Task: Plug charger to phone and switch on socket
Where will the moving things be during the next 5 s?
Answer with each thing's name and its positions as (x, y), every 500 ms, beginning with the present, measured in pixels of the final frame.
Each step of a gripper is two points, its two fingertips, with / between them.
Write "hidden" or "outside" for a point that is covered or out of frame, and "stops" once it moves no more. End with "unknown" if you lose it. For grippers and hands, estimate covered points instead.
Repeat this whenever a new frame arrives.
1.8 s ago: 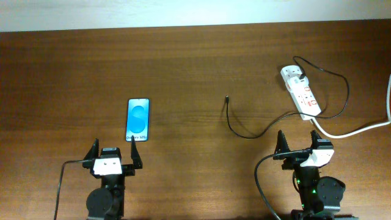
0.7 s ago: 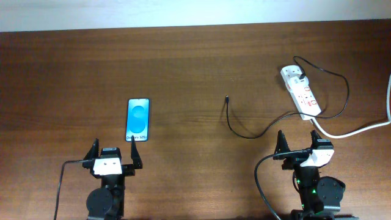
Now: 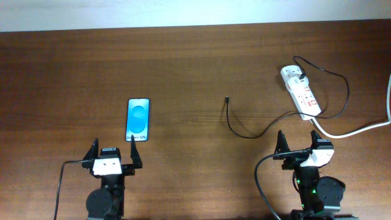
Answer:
robot's left gripper: (98, 140)/(131, 137) (89, 135)/(126, 132) (97, 105)/(134, 108) (112, 87)/(146, 93) (116, 89)/(146, 92) (123, 107)/(147, 107) (128, 119)/(151, 120) (127, 119)/(150, 120) (124, 112)/(151, 113) (123, 121)/(150, 122) (122, 121)/(148, 123)
robot's right gripper: (281, 132)/(312, 132) (281, 132)/(312, 132) (281, 129)/(314, 127) (282, 106)/(314, 104) (267, 91)/(292, 96) (254, 96)/(281, 94) (255, 96)/(283, 94) stops

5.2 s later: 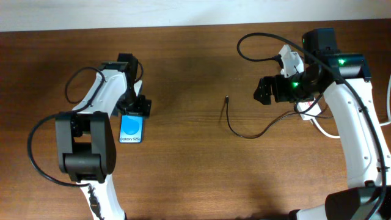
blue-screen phone: (131, 122) (132, 121) (133, 121) (134, 121) (136, 122) (136, 119) (148, 112) (167, 104) (177, 99) (176, 95) (173, 93)
robot's left gripper: (119, 117)/(145, 120) (121, 120)/(146, 122) (124, 125)/(147, 120) (125, 120)/(147, 120) (126, 121)/(146, 121) (128, 116)/(148, 116) (133, 108)/(153, 101) (163, 113)/(176, 95) (176, 105)/(183, 83) (173, 102)/(181, 81) (173, 103)/(179, 81)
robot's right gripper: (255, 96)/(283, 94) (255, 96)/(283, 95) (255, 96)/(283, 94) (255, 96)/(283, 95) (255, 96)/(283, 95) (255, 96)/(283, 95) (253, 96)/(280, 95) (253, 96)/(279, 95) (233, 89)/(260, 90) (202, 87)/(225, 88) (181, 92)/(199, 92)

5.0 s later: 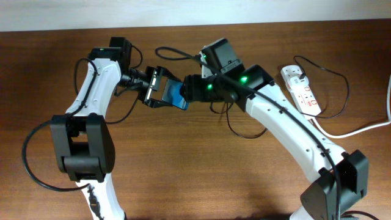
blue-screen phone: (173, 93) (173, 92) (173, 92) (176, 94) (183, 92) (193, 75) (186, 48) (176, 41) (169, 46) (166, 49) (166, 50)
robot's left gripper: (173, 103)/(179, 81) (174, 103)/(180, 80) (174, 102)/(180, 80) (174, 102)/(180, 79) (173, 101)/(179, 80) (152, 94)/(164, 77) (159, 72)/(165, 57) (163, 52)/(162, 39) (163, 48)/(162, 36) (161, 43)/(161, 41) (161, 42)/(161, 41)
robot's right gripper: (181, 92)/(199, 92) (177, 93)/(188, 94) (178, 95)/(182, 95) (180, 94)/(181, 94) (190, 92)/(190, 92) (200, 82)/(200, 82) (203, 45)/(203, 45) (180, 42)/(180, 42) (172, 49)/(172, 49) (167, 51)/(167, 52) (195, 28)/(202, 42)

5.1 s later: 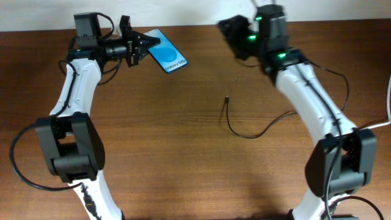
blue-screen phone: (166, 51) (168, 65) (171, 77) (171, 79) (171, 79) (171, 79) (171, 79) (170, 79) (170, 79) (170, 77) (169, 76)
black charger cable: (294, 113) (294, 113) (294, 113) (294, 113) (294, 113) (294, 113) (294, 113) (294, 114) (287, 117) (275, 123) (271, 124)
robot's left gripper: (160, 42)/(160, 41) (160, 51)/(160, 50) (168, 68)/(168, 67) (168, 68)/(168, 67) (168, 68)/(168, 67) (168, 68)/(168, 67) (168, 68)/(168, 67) (168, 68)/(168, 67) (168, 67)/(168, 66) stops
robot's right gripper: (213, 24)/(220, 37) (233, 100)/(248, 102) (236, 101)/(252, 103) (231, 97)/(240, 98) (230, 100)/(235, 101) (224, 103)/(229, 103) (223, 103)/(228, 104) (226, 108)/(226, 108) (235, 99)/(236, 99) (223, 101)/(223, 101) (203, 99)/(203, 99)

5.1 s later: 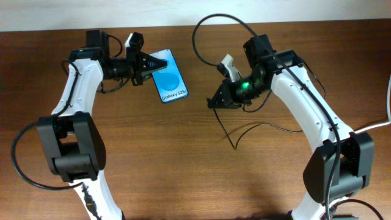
black charger cable: (271, 124) (265, 126) (252, 126) stops
robot's right gripper: (209, 106)/(210, 106) (194, 120)/(194, 120) (179, 113)/(180, 113) (178, 113)/(178, 113) (177, 112)/(178, 112) (181, 108)/(181, 108) (181, 109)/(181, 109) stops

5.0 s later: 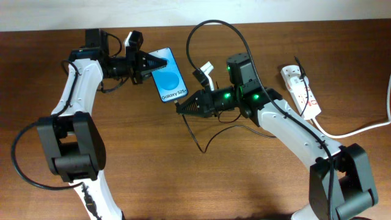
robot's right gripper: (178, 111)/(178, 111) (181, 109)/(181, 109) (178, 110)/(178, 110) (178, 108)/(178, 108) (178, 108)/(178, 108) (176, 105)/(176, 105) (175, 104)/(175, 104) (172, 103)/(173, 103) (179, 105)/(179, 105) (178, 112)/(178, 112) (175, 104)/(175, 104)

